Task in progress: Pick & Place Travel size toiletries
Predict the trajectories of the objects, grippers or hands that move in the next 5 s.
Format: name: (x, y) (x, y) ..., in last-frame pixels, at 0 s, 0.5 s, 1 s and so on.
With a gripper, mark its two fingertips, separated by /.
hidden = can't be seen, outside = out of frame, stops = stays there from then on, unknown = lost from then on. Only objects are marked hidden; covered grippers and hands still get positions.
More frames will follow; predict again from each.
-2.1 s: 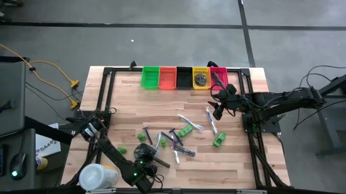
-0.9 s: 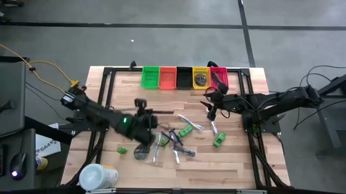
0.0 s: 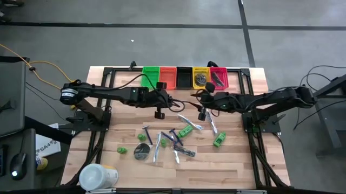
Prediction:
black comb: (180, 101) (181, 102) (181, 102) (181, 102) (186, 95) (207, 77) (216, 74) (219, 76) (218, 77) stops
robot's left gripper: (172, 100)/(172, 100) (172, 100)/(172, 100) (172, 100)/(172, 100) (172, 100)/(172, 101) (171, 93)/(170, 100) (159, 92)/(159, 97) (152, 97)/(152, 100) (147, 97)/(147, 100) (147, 98)/(148, 101) (147, 99)/(148, 102) (148, 102)/(148, 105)
robot's right gripper: (189, 102)/(191, 96) (184, 104)/(185, 98) (183, 104)/(184, 100) (183, 103)/(183, 103) (186, 97)/(186, 97) (207, 76)/(207, 75) (218, 73)/(218, 73) (220, 74)/(220, 74) (218, 75)/(219, 75) (217, 74)/(223, 73) (212, 85)/(215, 82)

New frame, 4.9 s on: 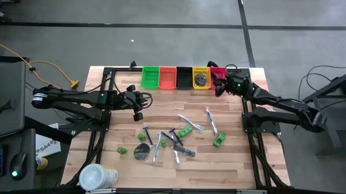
robot's left gripper: (148, 101)/(148, 104) (143, 104)/(144, 106) (137, 107)/(138, 110) (132, 107)/(132, 110) stops
robot's right gripper: (213, 82)/(217, 80) (207, 98)/(210, 93) (204, 112)/(205, 107) (195, 129)/(196, 123) (195, 138)/(195, 133) (194, 150)/(193, 144) (184, 157)/(184, 152) (182, 156)/(182, 149) (183, 153)/(182, 146) (183, 149)/(182, 142) (183, 147)/(183, 145)

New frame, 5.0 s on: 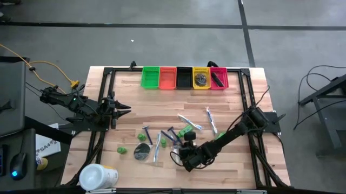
dark comb in clear wrapper: (184, 150) (186, 148) hidden hidden hidden (221, 77) stops
red and white wrapped toothbrush: (175, 150) (168, 153) (165, 155) stops
robot's left gripper: (131, 108)/(131, 111) (131, 108)/(131, 111) (131, 108)/(131, 111) (131, 108)/(131, 111) (131, 108)/(131, 111) (131, 108)/(131, 111) (131, 108)/(131, 111) (132, 108)/(132, 111) (137, 116)/(137, 119) (137, 129)/(137, 133) (135, 142)/(135, 145)
robot's right gripper: (183, 147)/(183, 145) (184, 147)/(184, 147) (191, 131)/(191, 131) (207, 95)/(207, 95) (219, 79)/(219, 79) (217, 73)/(217, 73) (218, 73)/(220, 72) (218, 74)/(221, 72) (218, 84)/(223, 79) (217, 89)/(221, 84) (220, 90)/(224, 86)

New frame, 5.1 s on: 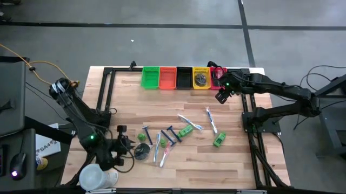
robot's left gripper: (136, 144)/(135, 147) (137, 151)/(136, 154) (140, 158)/(139, 161) (142, 156)/(139, 163) (143, 156)/(140, 163) (144, 154)/(141, 161) (143, 153)/(140, 159) (142, 155)/(140, 159) (141, 157)/(141, 157) (141, 160)/(141, 161) (142, 162)/(142, 162)

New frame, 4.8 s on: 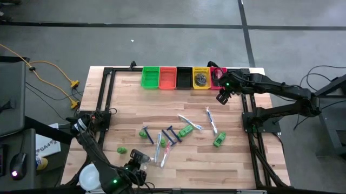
round black wrapped sponge: (144, 159) (154, 143) (165, 127) (174, 110) (179, 92) (180, 94) (181, 97) (183, 99) (184, 100) (189, 94) (195, 85)
robot's left gripper: (141, 164)/(141, 164) (151, 148)/(151, 148) (159, 116)/(159, 116) (171, 108)/(171, 108) (179, 92)/(179, 92) (178, 94)/(178, 94) (179, 95)/(179, 95) (181, 98)/(181, 98) (181, 98)/(181, 99) (165, 81)/(167, 86) (149, 86)/(150, 89)
robot's right gripper: (220, 90)/(224, 86) (219, 91)/(222, 86) (216, 94)/(218, 89) (215, 94)/(217, 89) (213, 93)/(216, 88) (199, 95)/(201, 90) (194, 99)/(195, 93) (188, 102)/(189, 97) (187, 102)/(187, 101) (193, 92)/(193, 91) (205, 77)/(205, 77)

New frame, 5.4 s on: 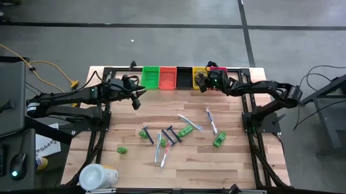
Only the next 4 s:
robot's left gripper: (145, 87)/(147, 90) (144, 88)/(146, 91) (143, 93)/(144, 96) (132, 108)/(133, 111) (126, 131)/(126, 134) (118, 142)/(118, 145) (118, 147)/(118, 150) (118, 143)/(120, 152) (120, 145)/(122, 154)
robot's right gripper: (204, 78)/(206, 77) (203, 78)/(209, 75) (198, 90)/(201, 87) (197, 105)/(199, 101) stops

